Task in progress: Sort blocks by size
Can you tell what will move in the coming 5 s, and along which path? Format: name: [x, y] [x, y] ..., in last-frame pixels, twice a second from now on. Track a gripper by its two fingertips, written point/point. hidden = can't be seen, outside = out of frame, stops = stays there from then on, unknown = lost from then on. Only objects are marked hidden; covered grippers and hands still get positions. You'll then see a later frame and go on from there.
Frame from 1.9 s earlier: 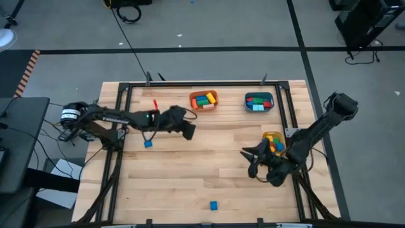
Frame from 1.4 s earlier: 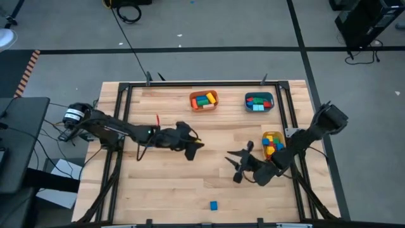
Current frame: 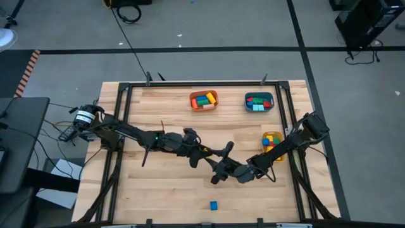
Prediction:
robot's left gripper: [211, 150]/[212, 154] [210, 148]/[212, 153] [210, 144]/[213, 151] [210, 144]/[212, 151] [209, 145]/[212, 152] [209, 145]/[212, 152] [209, 143]/[212, 150] [199, 140]/[203, 147] [168, 138]/[174, 144] [155, 144]/[160, 151] [150, 145]/[153, 153]
robot's right gripper: [203, 155]/[206, 149] [204, 156]/[206, 150] [212, 157]/[216, 151] [229, 163]/[232, 158] [267, 154]/[272, 151] [273, 153]/[280, 150] [269, 150]/[277, 145] [252, 147]/[259, 142] [245, 148]/[252, 143] stops

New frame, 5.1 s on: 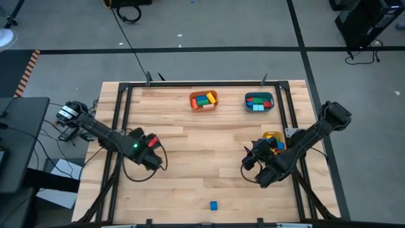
blue block: hidden hidden hidden hidden [163, 148] [167, 149] [173, 151] [180, 153] [186, 158] [191, 162] [195, 162]
robot's left gripper: [148, 143]/[152, 151] [145, 140]/[149, 147] [147, 139]/[150, 146] [145, 140]/[148, 147] [155, 143]/[156, 148] [167, 147]/[168, 152] [177, 152]/[178, 157] [180, 153]/[180, 158] [187, 159]/[187, 164] [191, 160]/[191, 166] [192, 159]/[192, 165]
robot's right gripper: [245, 147]/[252, 141] [244, 147]/[251, 142] [244, 147]/[251, 142] [244, 148]/[251, 142] [244, 147]/[250, 142] [240, 146]/[247, 141] [227, 152]/[232, 145] [201, 164]/[201, 155] [190, 164]/[189, 156] [190, 164]/[190, 160] [192, 161]/[192, 158]

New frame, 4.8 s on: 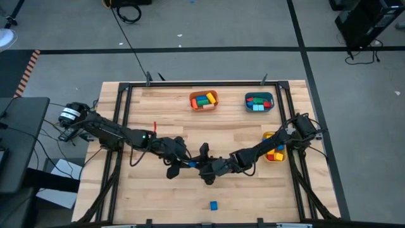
blue block: [192, 163] [200, 161] [225, 150] hidden hidden hidden hidden [259, 104] stops
robot's left gripper: [191, 160]/[191, 166] [193, 154]/[194, 164] [193, 146]/[196, 155] [195, 146]/[197, 155] [196, 146]/[198, 155] [196, 146]/[198, 155] [195, 147]/[198, 157] [195, 153]/[197, 164] [196, 156]/[199, 167] [193, 157]/[195, 168] [185, 160]/[186, 171]
robot's right gripper: [191, 164]/[190, 160] [198, 160]/[199, 156] [223, 153]/[224, 149] [241, 118]/[244, 117] [254, 103]/[258, 102] [254, 102]/[260, 101] [246, 111]/[251, 108] [243, 121]/[248, 118] [236, 136]/[239, 131] [218, 144]/[220, 137] [213, 178]/[210, 167]

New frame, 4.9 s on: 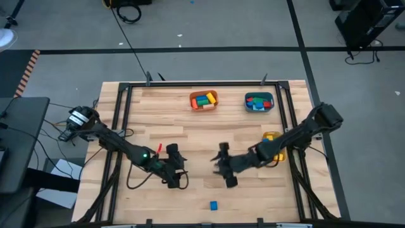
blue block: [214, 205] hidden hidden hidden hidden hidden [237, 167] [260, 114] hidden hidden hidden
robot's left gripper: [188, 160]/[188, 171] [186, 164]/[186, 175] [187, 168]/[187, 179] stops
robot's right gripper: [212, 170]/[211, 159] [220, 197]/[211, 189] [219, 207]/[209, 203] [221, 209]/[211, 207] [219, 209]/[212, 207] [223, 194]/[219, 191] [236, 170]/[235, 165] [257, 115]/[262, 112] [256, 97]/[261, 95] [251, 101]/[261, 99] [251, 100]/[262, 97]

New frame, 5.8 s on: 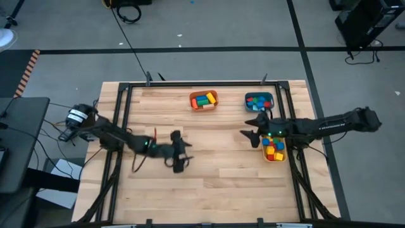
robot's left gripper: [193, 147]/[194, 158] [179, 130]/[180, 140] [171, 133]/[171, 143] [162, 131]/[161, 142] [160, 130]/[158, 141] stops
robot's right gripper: [240, 131]/[245, 122] [238, 132]/[242, 122] [238, 126]/[244, 117] [238, 128]/[243, 119] [238, 129]/[243, 119] [242, 137]/[246, 127] [245, 136]/[248, 125] [250, 134]/[251, 122] [252, 134]/[253, 122] [251, 135]/[252, 122] [249, 137]/[250, 124]

